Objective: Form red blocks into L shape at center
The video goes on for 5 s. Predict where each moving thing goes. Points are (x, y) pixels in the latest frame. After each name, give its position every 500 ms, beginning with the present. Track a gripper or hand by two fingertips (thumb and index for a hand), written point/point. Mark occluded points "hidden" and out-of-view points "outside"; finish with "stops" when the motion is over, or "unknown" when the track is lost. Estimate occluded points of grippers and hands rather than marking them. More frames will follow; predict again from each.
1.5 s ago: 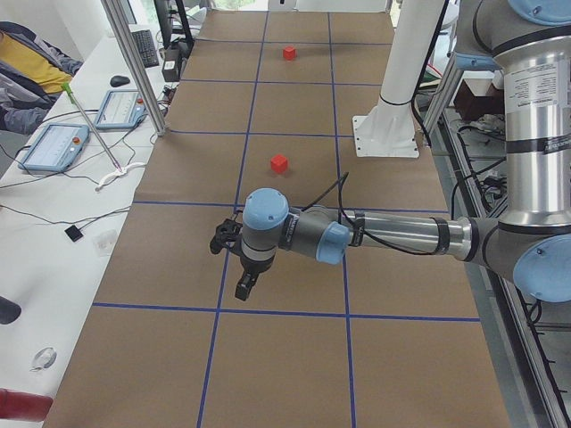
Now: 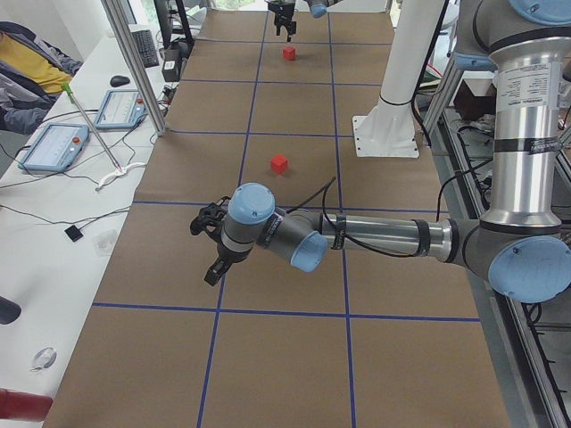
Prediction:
red cube: (289, 53) (289, 53) (289, 53) (289, 53) (283, 56) (273, 61) (273, 80) (275, 101) (279, 118) (281, 126) (283, 127)
robot's right gripper: (287, 41)/(277, 35) (288, 47)/(279, 41) (291, 50)/(282, 44) (292, 53)/(284, 48) (286, 55)/(280, 51) (270, 63)/(266, 59) (264, 89)/(263, 84) (273, 111)/(273, 105) (275, 125)/(276, 118) (276, 128)/(277, 121) (279, 130)/(279, 122)

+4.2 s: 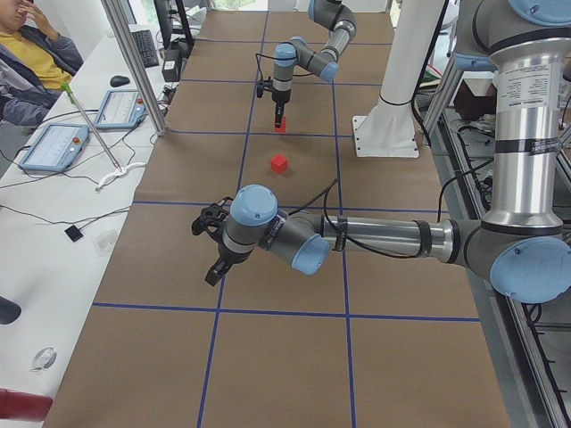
robot's left gripper: (215, 280)/(236, 256) (215, 280)/(236, 256) (215, 280)/(236, 256) (215, 280)/(236, 256) (215, 280)/(236, 256) (215, 280)/(236, 256) (215, 280)/(236, 256) (215, 280)/(236, 256) (212, 272)/(233, 248) (222, 240)/(240, 218) (243, 221)/(255, 199)
robot's right gripper: (275, 127)/(276, 120) (278, 129)/(279, 122) (279, 130)/(280, 123) (280, 131)/(281, 123) (281, 132)/(282, 124) (282, 132)/(283, 124) (282, 132)/(283, 125) (282, 133)/(283, 120) (268, 116)/(269, 103) (247, 64)/(246, 54) (249, 27)/(246, 19)

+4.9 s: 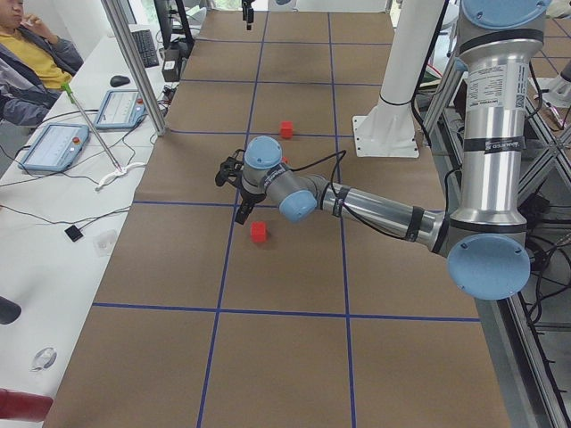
red cube: (259, 232) (259, 232) (259, 232) (259, 232) (259, 232) (259, 230) (256, 201) (253, 172) (254, 148) (262, 134) (269, 126)
robot's left gripper: (241, 220)/(254, 198) (245, 237)/(254, 214) (247, 234)/(251, 212) (250, 237)/(253, 216) (252, 240)/(255, 220) (255, 239)/(258, 223) (254, 227)/(257, 215) (243, 182)/(246, 172) (249, 140)/(252, 132) (259, 128)/(261, 121) (268, 131)/(270, 124)
robot's right gripper: (247, 30)/(244, 21) (261, 21)/(257, 12) stops

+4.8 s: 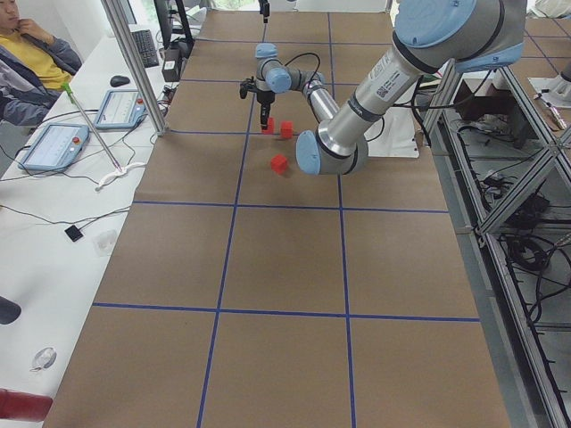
person's hand: (20, 31)/(18, 25) (20, 32)/(18, 25) (20, 32)/(18, 26) (23, 32)/(21, 26) (30, 31)/(27, 26) (35, 30)/(31, 25) (37, 26)/(33, 21) (39, 22)/(35, 16) (41, 17)/(37, 12) (40, 15)/(37, 9) (32, 21)/(30, 15)

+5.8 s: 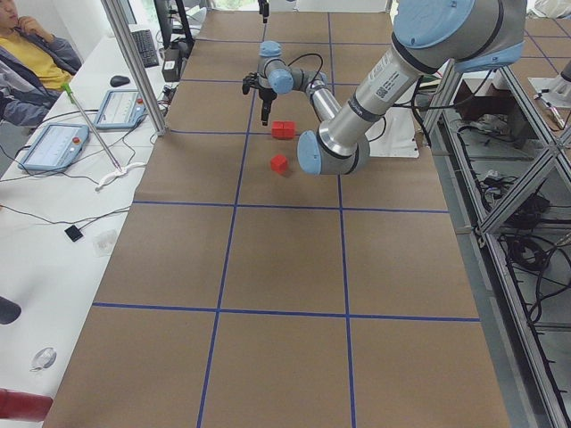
robot's left gripper: (266, 126)/(269, 113) (263, 141)/(271, 127) (270, 136)/(279, 121) (273, 134)/(285, 120) (272, 148)/(288, 136) (266, 158)/(281, 147) (266, 164)/(281, 153) (267, 165)/(281, 154) (270, 167)/(284, 156) stops

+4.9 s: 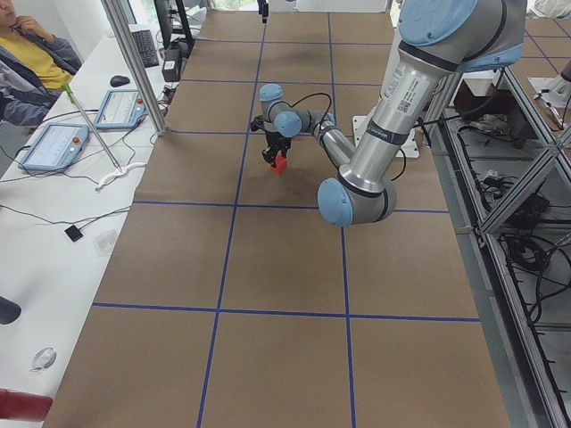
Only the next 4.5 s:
red cube: (279, 164) (272, 157) (265, 150) (261, 144) (265, 140) (272, 137) (276, 137) stops
robot's left gripper: (274, 166)/(283, 159) (266, 160)/(277, 154) (259, 151)/(272, 150) (255, 141)/(268, 143) (262, 136)/(274, 138) (266, 136)/(278, 137) (273, 135)/(284, 136) stops

